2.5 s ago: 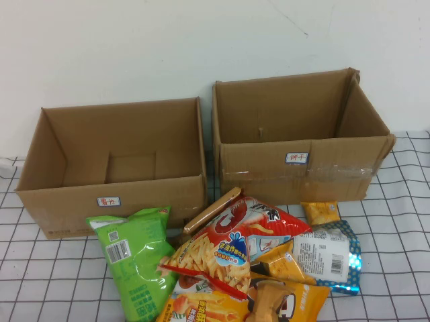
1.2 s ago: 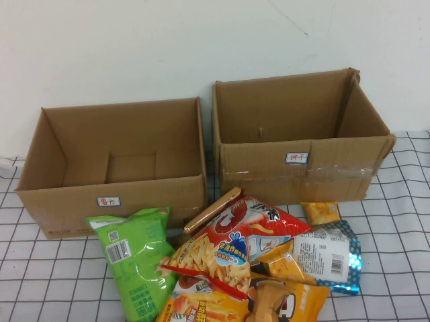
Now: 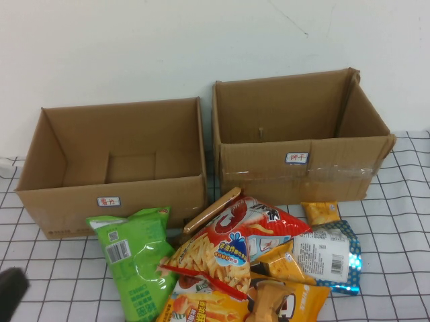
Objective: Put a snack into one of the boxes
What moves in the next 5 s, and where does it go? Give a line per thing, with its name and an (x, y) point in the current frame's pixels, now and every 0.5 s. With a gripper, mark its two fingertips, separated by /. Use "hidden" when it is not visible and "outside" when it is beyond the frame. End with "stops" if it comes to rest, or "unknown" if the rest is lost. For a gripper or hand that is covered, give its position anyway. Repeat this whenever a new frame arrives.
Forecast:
red shrimp cracker bag: (233, 245) (233, 245) (233, 245) (233, 245) (233, 246) (232, 247) (187, 180) (125, 101) (109, 117) (135, 142) (136, 144)
robot's left gripper: (14, 283)/(14, 283) (97, 244)/(97, 244) (196, 246)/(206, 262) (234, 222)/(264, 257) (227, 236)/(256, 268) (227, 236)/(244, 253) (219, 188)/(240, 208) (104, 90)/(127, 108) (94, 111)/(113, 122) (61, 52)/(69, 56) outside

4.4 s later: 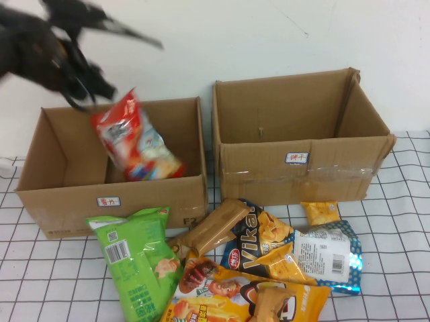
brown snack packet: (270, 307) (270, 307) (270, 307) (270, 307) (270, 307) (270, 307) hidden hidden hidden (320, 75) hidden
robot's left gripper: (74, 80)/(94, 88) (5, 105)/(5, 105) outside outside outside outside outside outside outside outside outside
robot's right gripper: outside outside outside outside (351, 268)/(351, 268) (286, 300)/(286, 283) outside/(267, 282) outside/(274, 290) (264, 290)/(268, 274) (299, 121)/(310, 108) (315, 93)/(343, 79)

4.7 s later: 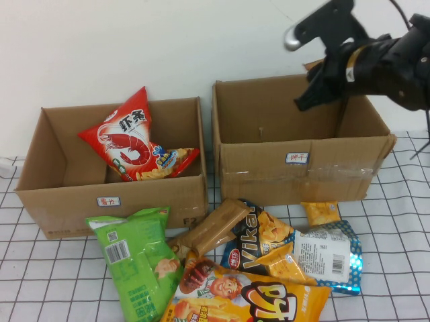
small yellow snack packet: (284, 266) (284, 266) (284, 266) (284, 266) (284, 266) (280, 271) (279, 277) (293, 133) hidden hidden hidden
robot's right gripper: (312, 83)/(325, 73) (319, 92)/(348, 80) (343, 123)/(344, 123) (289, 230)/(289, 229) (283, 273)/(294, 261) (269, 275)/(287, 260) (271, 280)/(279, 273) (287, 135)/(295, 126) (291, 105)/(316, 86) (329, 22)/(329, 22) (413, 149)/(413, 149)

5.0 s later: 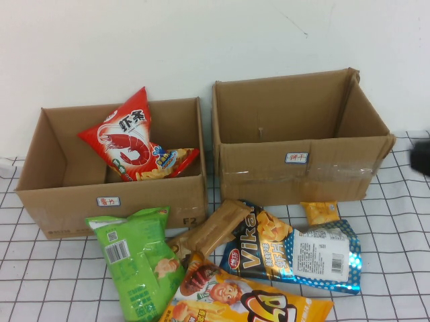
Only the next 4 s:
robot's right gripper: (413, 149)/(413, 149) outside outside outside stops

